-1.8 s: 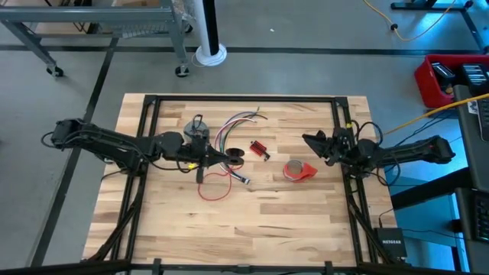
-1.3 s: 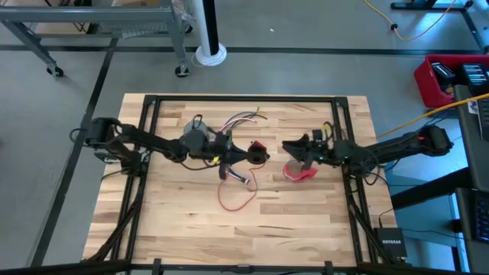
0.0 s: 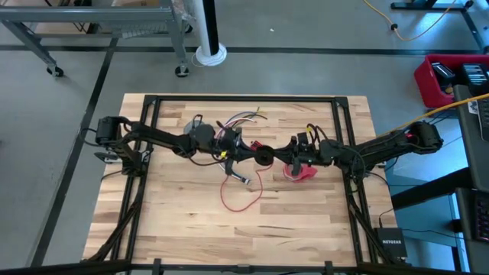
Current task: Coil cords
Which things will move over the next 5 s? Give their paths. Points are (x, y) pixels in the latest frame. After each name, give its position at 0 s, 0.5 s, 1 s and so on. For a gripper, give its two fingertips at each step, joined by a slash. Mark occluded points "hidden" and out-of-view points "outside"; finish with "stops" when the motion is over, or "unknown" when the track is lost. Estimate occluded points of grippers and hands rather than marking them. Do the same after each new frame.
black wire spool: (264, 156) (264, 154) (264, 153) (265, 152) (265, 152) (264, 154) (264, 154) (266, 155) (267, 147) (269, 143) (271, 138)
thin red wire: (244, 192) (245, 192) (246, 191) (247, 191) (247, 191) (247, 191) (247, 191) (247, 191) (254, 185) (256, 181) (257, 177)
robot's left gripper: (259, 154)/(259, 154) (258, 153)/(258, 153) (256, 147)/(256, 147) (258, 147)/(258, 147) (259, 143)/(260, 145) (260, 141)/(261, 148) (260, 141)/(261, 148) (255, 139)/(256, 146) (250, 157)/(250, 163) (258, 158)/(259, 164) (265, 158)/(266, 164)
robot's right gripper: (270, 153)/(270, 152) (270, 151)/(270, 151) (270, 150)/(270, 150) (270, 150)/(270, 150) (270, 150)/(270, 150) (270, 151)/(270, 151) (270, 151)/(270, 151) (270, 151)/(270, 151) (272, 142)/(272, 142) (274, 139)/(274, 139) (278, 135)/(278, 135)

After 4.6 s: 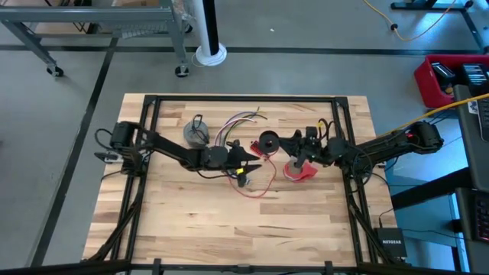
thin red wire: (256, 180) (257, 176) (256, 175) (256, 175) (256, 174) (256, 174) (256, 174) (255, 173) (253, 173) (249, 175) (246, 176)
robot's left gripper: (260, 158)/(261, 164) (267, 157)/(269, 163) (273, 155)/(275, 160) (278, 157)/(280, 163) (278, 160)/(280, 162) (278, 162)/(278, 162) (277, 162)/(279, 165) (277, 158)/(278, 162) (278, 161)/(278, 161) (273, 164)/(273, 164) (250, 158)/(250, 158)

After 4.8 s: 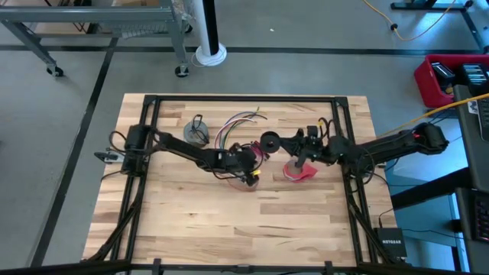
black wire spool: (270, 142) (271, 151) (273, 159) (274, 164) (275, 169) (277, 167) (276, 166) (275, 165) (274, 163) (273, 156) (270, 148)
thin red wire: (247, 176) (245, 176) (243, 176) (243, 176) (244, 175) (244, 172) (248, 169) (252, 167) (256, 166) (259, 169) (259, 170)
robot's left gripper: (258, 162)/(258, 162) (246, 153)/(246, 153) (245, 155)/(245, 155) (245, 164)/(245, 164) (245, 160)/(245, 160) (257, 157)/(257, 157) (260, 158)/(260, 158) (262, 155)/(262, 155) (266, 150)/(266, 150) (269, 162)/(269, 162) (269, 167)/(269, 167)
robot's right gripper: (275, 139)/(275, 139) (276, 148)/(276, 148) (278, 157)/(278, 157) (279, 159)/(279, 159) (279, 166)/(279, 166) (282, 163)/(282, 163) (282, 159)/(282, 159) (280, 162)/(281, 162) (278, 161)/(278, 161) (278, 155)/(278, 155) (275, 147)/(275, 147)

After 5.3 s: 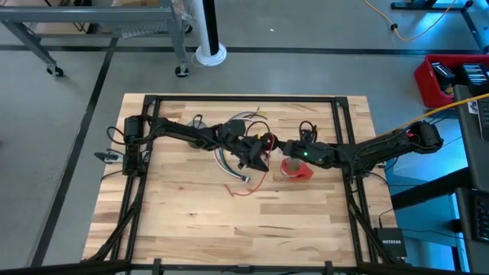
black wire spool: (269, 142) (269, 141) (268, 141) (268, 140) (270, 143) (272, 147) (274, 150) (278, 161) (277, 171) (274, 169) (271, 163)
thin red wire: (259, 171) (259, 171) (260, 172) (260, 172) (256, 174) (253, 175) (250, 177) (251, 176) (247, 176) stops
robot's left gripper: (268, 171)/(268, 171) (268, 166)/(268, 166) (275, 157)/(275, 157) (272, 163)/(272, 163) (265, 167)/(265, 167) (262, 162)/(262, 162) (255, 162)/(255, 162) (256, 156)/(256, 156) (252, 158)/(252, 158) (256, 150)/(256, 150) (259, 152)/(259, 152)
robot's right gripper: (275, 141)/(275, 141) (275, 137)/(275, 137) (272, 138)/(272, 138) (272, 137)/(272, 137) (275, 135)/(275, 135) (277, 142)/(277, 142) (280, 147)/(280, 147) (283, 158)/(283, 158) (282, 168)/(282, 168) (281, 164)/(281, 164) (275, 160)/(276, 160)

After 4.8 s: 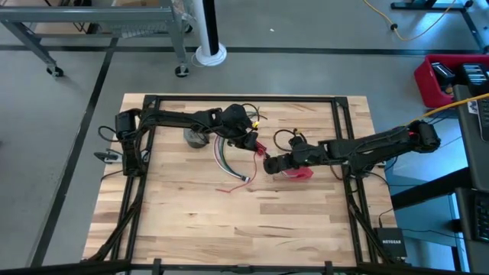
black wire spool: (272, 165) (270, 161) (274, 159) (275, 157) (271, 153) (271, 150) (278, 153) (286, 155) (285, 159) (280, 162) (274, 163)
thin red wire: (248, 173) (245, 173) (249, 174) (250, 178) (246, 188) (244, 186) (244, 179) (245, 176) (245, 175) (247, 172) (248, 170)
robot's left gripper: (258, 150)/(258, 150) (255, 154)/(255, 154) (256, 153)/(256, 153) (263, 172)/(263, 172) (257, 185)/(257, 185) (249, 179)/(249, 179) (245, 168)/(245, 168) (249, 161)/(249, 161) (249, 157)/(249, 157) (255, 147)/(255, 147) (257, 144)/(257, 144)
robot's right gripper: (278, 162)/(278, 162) (274, 157)/(274, 157) (279, 157)/(279, 157) (279, 154)/(280, 154) (274, 150)/(274, 150) (276, 147)/(276, 146) (282, 156)/(282, 155) (295, 153)/(295, 153) (289, 160)/(289, 160) (286, 163)/(286, 163) (281, 162)/(281, 162)

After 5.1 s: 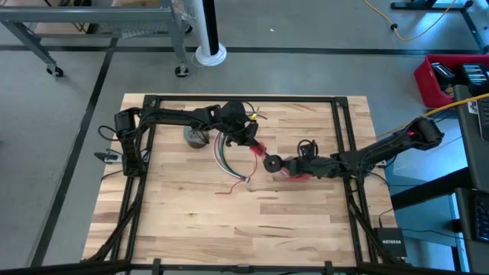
black wire spool: (273, 163) (272, 163) (273, 164) (272, 162) (272, 158) (271, 151) (271, 151) (270, 151) (267, 152) (270, 152) (271, 156)
robot's left gripper: (258, 145)/(258, 145) (257, 146)/(257, 146) (261, 144)/(261, 144) (267, 151)/(267, 151) (269, 153)/(269, 153) (268, 163)/(268, 163) (273, 148)/(273, 148) (273, 170)/(273, 170) (276, 182)/(274, 186) (253, 165)/(251, 172) (230, 163)/(230, 170)
robot's right gripper: (279, 163)/(279, 163) (278, 162)/(279, 162) (278, 164)/(278, 164) (279, 160)/(279, 160) (278, 156)/(278, 156) (276, 148)/(276, 149) (276, 150)/(276, 150) (276, 150)/(276, 150) (274, 151)/(274, 151) (276, 151)/(276, 151) (278, 154)/(278, 154)

